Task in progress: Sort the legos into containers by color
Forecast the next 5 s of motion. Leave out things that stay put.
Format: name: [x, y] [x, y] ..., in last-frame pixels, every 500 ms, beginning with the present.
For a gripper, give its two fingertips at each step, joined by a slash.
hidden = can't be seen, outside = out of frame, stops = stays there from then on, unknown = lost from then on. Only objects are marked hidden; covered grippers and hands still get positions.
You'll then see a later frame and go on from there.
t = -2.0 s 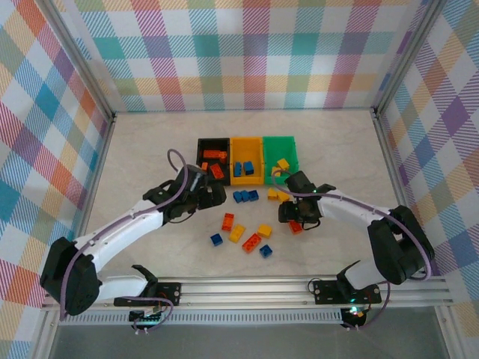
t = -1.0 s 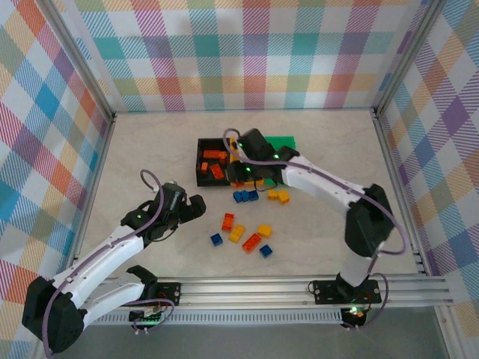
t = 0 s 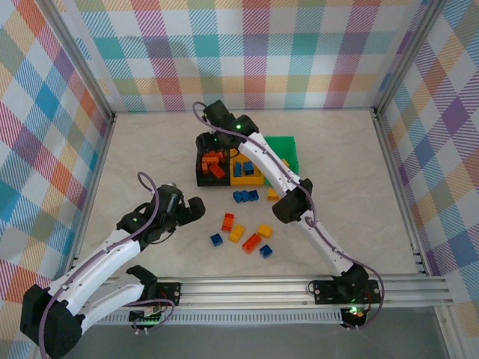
small yellow lego brick: [264, 230] [264, 230] [265, 231] [266, 231] [270, 231] [274, 232] [277, 228] hidden hidden [277, 153] [277, 153]
robot's left gripper: [174, 215]/[198, 205] [175, 216]/[200, 207] [180, 216]/[205, 208] [182, 216]/[207, 209] [183, 216]/[208, 208] [184, 216]/[208, 209] [187, 218]/[211, 210] [190, 220]/[214, 213] [195, 221]/[217, 217] [210, 233]/[230, 234] [210, 237]/[222, 239]
robot's right gripper: [202, 148]/[217, 144] [211, 150]/[228, 144] [237, 188]/[257, 178] [260, 230]/[277, 225] [260, 228]/[274, 224] [265, 230]/[279, 227] [273, 202]/[282, 202] [274, 160]/[282, 160] [269, 155]/[285, 157] [276, 171]/[292, 173] [278, 170]/[295, 173]

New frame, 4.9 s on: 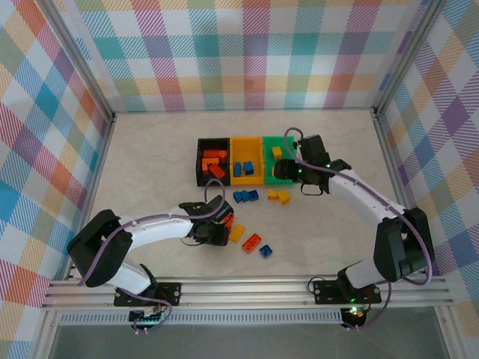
robot's left gripper: [210, 237]/[223, 239] [215, 225]/[226, 226] [239, 160]/[248, 160] [239, 154]/[257, 155] [237, 163]/[264, 165] [203, 204]/[230, 204] [191, 210]/[217, 206] [191, 211]/[216, 207] [191, 212]/[216, 208] [190, 214]/[216, 209] [205, 204]/[224, 203]
robot's right gripper: [278, 170]/[294, 173] [279, 173]/[296, 175] [281, 180]/[298, 183] [281, 180]/[299, 183] [279, 187]/[297, 190] [260, 226]/[277, 222] [259, 253]/[275, 246] [266, 250]/[274, 246] [247, 190]/[254, 188] [240, 160]/[251, 158] [246, 165]/[262, 163]

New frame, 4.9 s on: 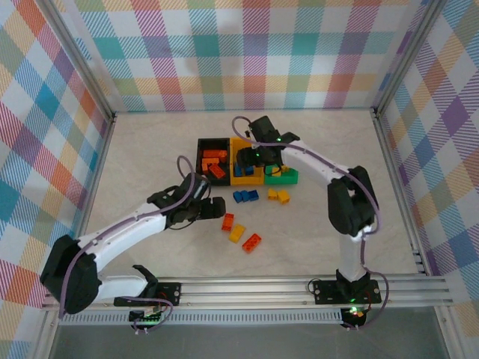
small blue lego brick: [237, 197] hidden hidden hidden hidden hidden hidden hidden hidden [237, 151] [237, 151]
red lego brick: [228, 222] [228, 222] [228, 222] [228, 222] [228, 222] [228, 222] [228, 222] [228, 222] [228, 222] [226, 220] [220, 209]
robot's left gripper: [197, 209]/[220, 207] [222, 197]/[240, 198] [224, 193]/[237, 194] [211, 199]/[231, 200] [216, 201]/[229, 202] [219, 195]/[227, 196] [245, 151]/[253, 152] [238, 152]/[257, 152] [225, 192]/[246, 194] [218, 220]/[234, 221] [218, 218]/[226, 218]
robot's right gripper: [241, 162]/[257, 159] [258, 180]/[274, 179] [260, 182]/[277, 181] [260, 180]/[277, 179] [261, 179]/[278, 178] [261, 180]/[279, 179] [265, 187]/[283, 186] [267, 189]/[284, 188] stops

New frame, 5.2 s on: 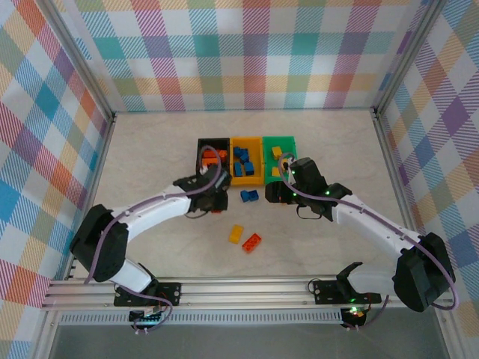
red lego brick: [217, 205] [216, 163] [220, 162] stops
long yellow lego brick: [236, 234] [236, 234] [236, 234] [236, 234] [236, 234] [236, 234] hidden hidden hidden hidden [272, 162]
robot's left gripper: [214, 201]/[221, 201] [210, 152]/[218, 151] [207, 152]/[222, 150] [202, 165]/[228, 160] [180, 178]/[207, 171] [174, 182]/[201, 174] [176, 184]/[202, 176] [198, 196]/[223, 192] [213, 211]/[239, 211] [237, 230]/[256, 239] [246, 240]/[255, 247]
robot's right gripper: [268, 191]/[286, 191] [268, 191]/[286, 191] [268, 193]/[286, 192] [258, 204]/[275, 201] [230, 234]/[248, 227] [227, 237]/[240, 232] [233, 227]/[240, 224] [271, 171]/[278, 171] [269, 158]/[283, 159] [273, 163]/[290, 165] [277, 170]/[295, 172]

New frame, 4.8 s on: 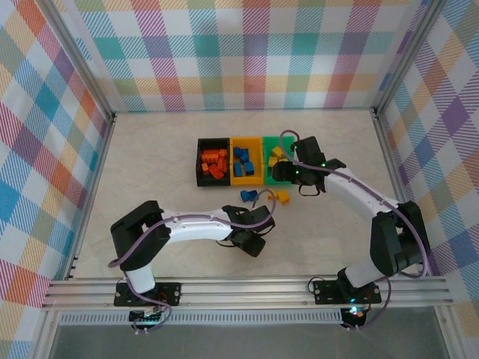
robot's left gripper: [241, 238]/[255, 248] [240, 233]/[247, 238] [210, 170]/[219, 169] [213, 154]/[223, 152] [206, 156]/[231, 149] [207, 187]/[231, 181] [203, 201]/[226, 193] [202, 205]/[225, 198] [202, 208]/[225, 200] [208, 207]/[231, 202] [235, 193]/[253, 192]
robot's right gripper: [276, 173]/[294, 175] [277, 171]/[295, 173] [275, 177]/[293, 179] [275, 181]/[293, 183] [275, 189]/[292, 190] [278, 203]/[293, 202] [280, 200]/[288, 198] [277, 192]/[285, 191] [271, 157]/[278, 157] [267, 158]/[284, 157] [273, 180]/[290, 180]

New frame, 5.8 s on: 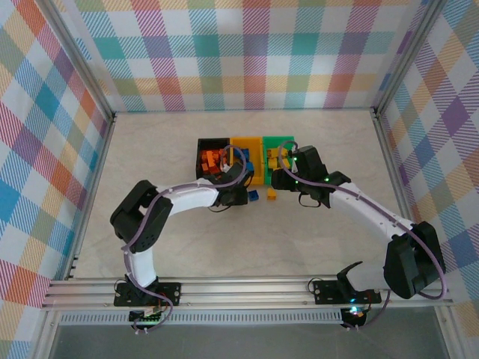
small blue lego brick: [254, 195] [254, 195] [254, 195] [254, 195] [254, 195] hidden hidden hidden hidden [253, 153] [253, 153]
robot's left gripper: [235, 197]/[242, 197] [235, 168]/[242, 168] [249, 149]/[255, 148] [243, 156]/[264, 154] [207, 187]/[232, 184] [193, 204]/[218, 199] [192, 204]/[217, 198] [191, 204]/[216, 198] [190, 205]/[214, 198] stops
robot's right gripper: [275, 178]/[292, 179] [275, 181]/[292, 181] [276, 182]/[294, 183] [273, 185]/[290, 185] [246, 200]/[261, 196] [247, 198]/[262, 194] [249, 199]/[259, 196] [244, 183]/[253, 180] [239, 156]/[253, 153] [253, 173]/[272, 169] [265, 202]/[283, 200]

